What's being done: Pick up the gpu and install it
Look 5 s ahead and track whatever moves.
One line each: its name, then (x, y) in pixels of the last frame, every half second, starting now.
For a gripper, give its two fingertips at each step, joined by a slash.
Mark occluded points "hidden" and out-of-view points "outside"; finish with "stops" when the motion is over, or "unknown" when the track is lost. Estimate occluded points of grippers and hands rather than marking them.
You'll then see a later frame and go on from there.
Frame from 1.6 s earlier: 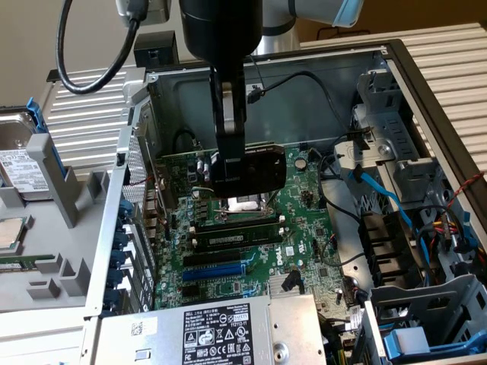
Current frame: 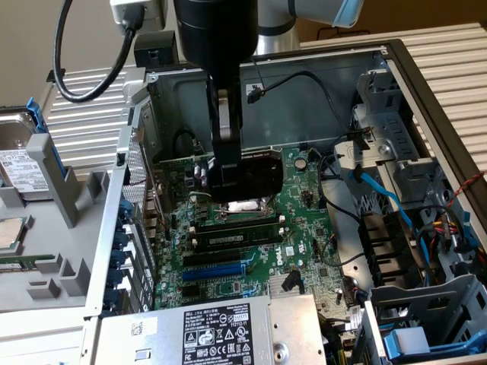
black graphics card: (221, 180) (220, 187) (218, 193) (217, 199) (216, 203) (215, 206) (214, 208) (214, 212) (213, 216) (212, 219) (210, 220)
robot gripper: (230, 182)/(228, 170) (228, 189)/(227, 177) (227, 196)/(225, 184) (225, 203)/(224, 190) (224, 207)/(223, 194) (223, 210)/(221, 197) (222, 213)/(221, 200) (222, 217)/(220, 204) (221, 220)/(219, 207) (220, 223)/(218, 210) (218, 225)/(216, 212)

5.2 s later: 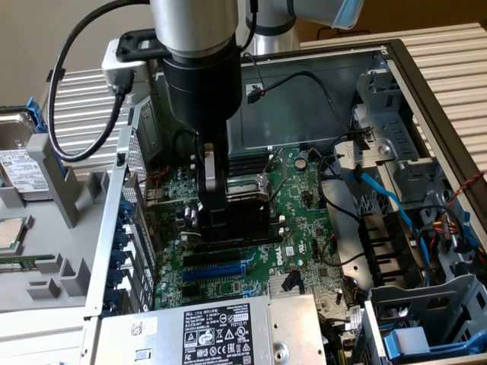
black graphics card: (209, 221) (209, 225) (208, 229) (207, 233) (206, 235) (205, 236) stops
robot gripper: (217, 225)/(215, 212) (216, 230)/(215, 217) (216, 235)/(214, 222) (215, 238)/(214, 225) (214, 240)/(212, 227) (213, 241)/(211, 229) (212, 242)/(210, 229) stops

